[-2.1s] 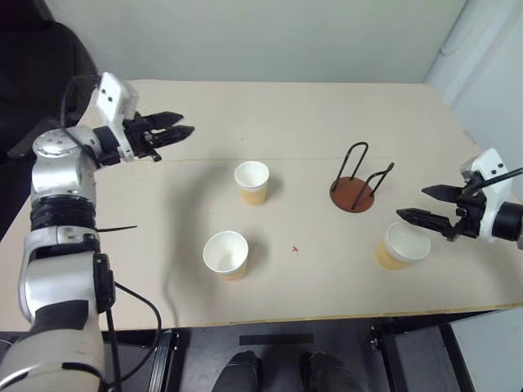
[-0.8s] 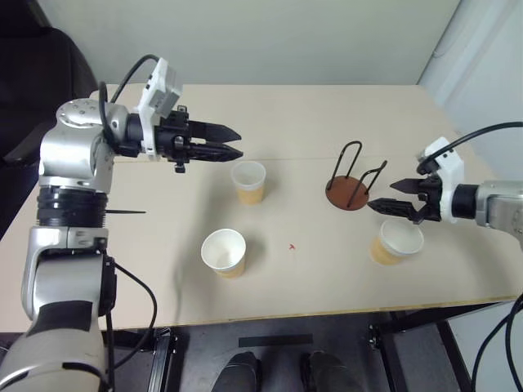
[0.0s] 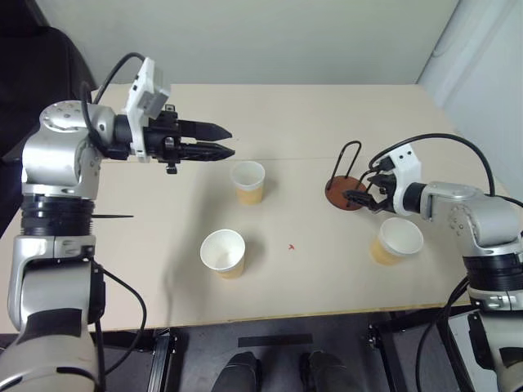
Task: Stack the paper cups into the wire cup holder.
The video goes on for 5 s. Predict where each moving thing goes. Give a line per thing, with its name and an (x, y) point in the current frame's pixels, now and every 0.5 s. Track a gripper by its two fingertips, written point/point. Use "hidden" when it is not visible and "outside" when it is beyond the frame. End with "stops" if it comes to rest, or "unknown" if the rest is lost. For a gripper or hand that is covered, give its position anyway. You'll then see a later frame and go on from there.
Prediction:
wire cup holder with wooden base: (354, 180) (354, 180) (331, 176) (307, 204) (294, 226) (297, 230) stops
left gripper: (235, 152)/(232, 136) (228, 158)/(226, 141) (221, 194)/(220, 178) (216, 201)/(217, 184) (211, 208)/(214, 190) (214, 209)/(216, 191) (220, 209)/(222, 192) (226, 206)/(228, 189) stops
right gripper: (342, 194)/(366, 179) (355, 187)/(359, 185) (337, 183)/(339, 180) (317, 209)/(320, 206) (306, 231)/(308, 225) (309, 239)/(312, 225) (322, 239)/(328, 217) (347, 236)/(353, 213) (380, 256)/(385, 231) (398, 270)/(402, 245) (394, 267)/(397, 246)

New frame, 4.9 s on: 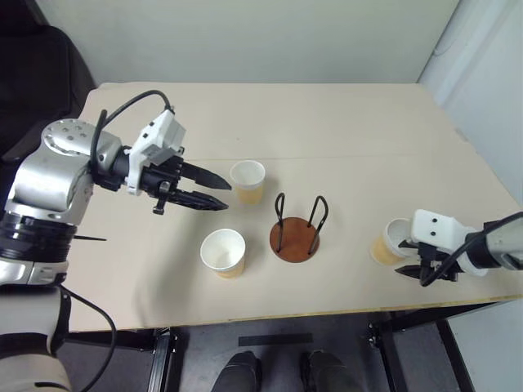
tan and white paper cup: (398, 242) (397, 239) (381, 180) (353, 149) (334, 168) (314, 186) (309, 199) (305, 211) (301, 222) stops
left gripper: (229, 207)/(231, 189) (229, 209)/(232, 191) (228, 212)/(231, 193) (228, 211)/(232, 193) (229, 211)/(233, 193) (230, 211)/(234, 193) (228, 206)/(231, 188) (225, 200)/(227, 182) (222, 194)/(224, 176) (221, 194)/(223, 176) (230, 197)/(235, 180)
right gripper: (395, 270)/(398, 246) (389, 256)/(393, 249) (373, 200)/(377, 195) (345, 173)/(351, 168) (327, 190)/(332, 185) (310, 207)/(314, 202) (312, 204)/(318, 190) (315, 195)/(323, 170) (318, 187)/(328, 151) (322, 203)/(329, 167) (320, 207)/(328, 171)

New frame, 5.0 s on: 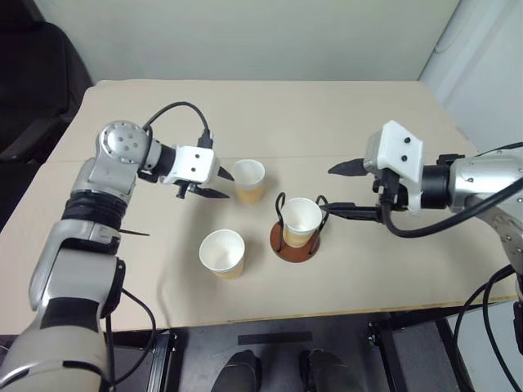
tan and white paper cup: (248, 181) (248, 181) (246, 171) (243, 161) (251, 152) (266, 151) (283, 156) (294, 168) (304, 175) (304, 183) (304, 193)
left gripper: (230, 197)/(235, 180) (237, 193)/(241, 176) (242, 186)/(243, 175) (247, 180)/(246, 173) (256, 174)/(251, 167) (269, 174)/(265, 165) (284, 179)/(280, 170) (294, 191)/(291, 182) (303, 198)/(301, 189) (301, 205)/(300, 196) (296, 214)/(301, 202)
right gripper: (320, 207)/(328, 171) (321, 210)/(328, 175) (325, 210)/(333, 175) (329, 211)/(338, 176) (335, 208)/(344, 172) (353, 208)/(361, 172) (372, 215)/(380, 179) (377, 221)/(386, 183) stops

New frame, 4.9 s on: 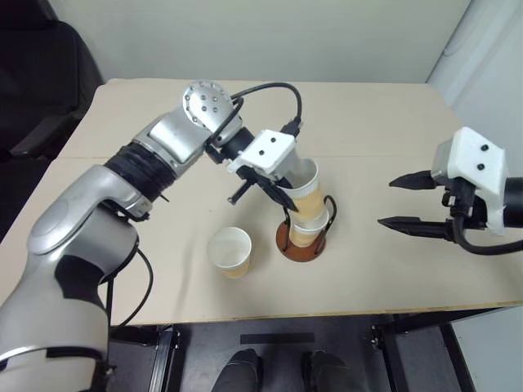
tan and white paper cup: (302, 189) (310, 207) (309, 216) stops
tan and white paper cup: (230, 252) (230, 252) (230, 252) (230, 252) (230, 252) (230, 252) (230, 252) (230, 252) (229, 252) (226, 249) (232, 222)
left gripper: (298, 211)/(299, 202) (289, 224)/(310, 199) (285, 210)/(308, 172) (253, 187)/(264, 145) (235, 213)/(250, 173) (226, 232)/(243, 194) (228, 237)/(246, 201) (233, 246)/(251, 211) (233, 250)/(248, 220) (240, 235)/(241, 230) (246, 207)/(246, 200)
right gripper: (378, 220)/(388, 185) (378, 216)/(389, 179) (374, 204)/(387, 167) (365, 193)/(380, 156) (364, 219)/(373, 180) (365, 235)/(372, 196) (366, 236)/(374, 197) (367, 236)/(374, 197) (367, 235)/(375, 196) (368, 229)/(378, 192) (377, 221)/(386, 185)

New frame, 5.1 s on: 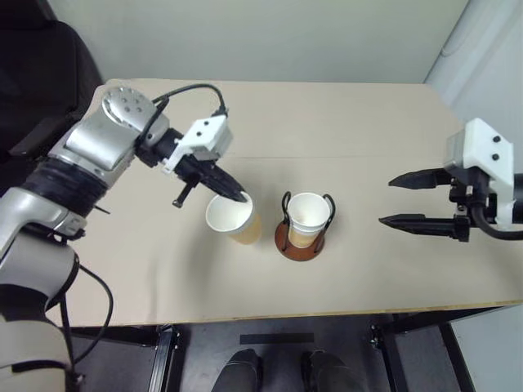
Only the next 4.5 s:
tan and white paper cup: (234, 217) (274, 171) (284, 169) (293, 177) (294, 187) (300, 193) (311, 210) (311, 209) (310, 209) (305, 208)
left gripper: (247, 201)/(247, 194) (284, 149)/(282, 139) (294, 147)/(292, 136) (304, 157)/(302, 146) (306, 168)/(306, 158) (313, 174)/(313, 165) (322, 183)/(333, 160) (313, 157)/(320, 129) (224, 170)/(220, 149) (199, 152)/(189, 135)
right gripper: (378, 220)/(388, 184) (378, 220)/(387, 184) (377, 224)/(386, 189) (378, 225)/(387, 189) (377, 226)/(387, 192) (377, 226)/(387, 192) (377, 224)/(387, 190) (376, 217)/(387, 184) (376, 214)/(387, 186) (374, 229)/(380, 200)

